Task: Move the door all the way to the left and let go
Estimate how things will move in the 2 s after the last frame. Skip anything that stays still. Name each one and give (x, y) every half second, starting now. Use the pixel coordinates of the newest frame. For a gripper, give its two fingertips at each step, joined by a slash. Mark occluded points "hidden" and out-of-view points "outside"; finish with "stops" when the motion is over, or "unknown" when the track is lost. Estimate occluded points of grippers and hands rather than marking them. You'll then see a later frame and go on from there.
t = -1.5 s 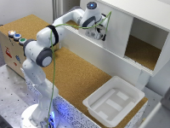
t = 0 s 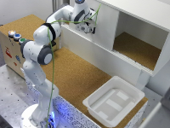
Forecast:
white sliding cabinet door: (92, 19) (89, 18) (87, 17) stops
gripper: (89, 24)/(87, 23) (86, 22)/(84, 22) (84, 21)/(82, 20) (84, 21)/(81, 20) (85, 21)/(76, 18)

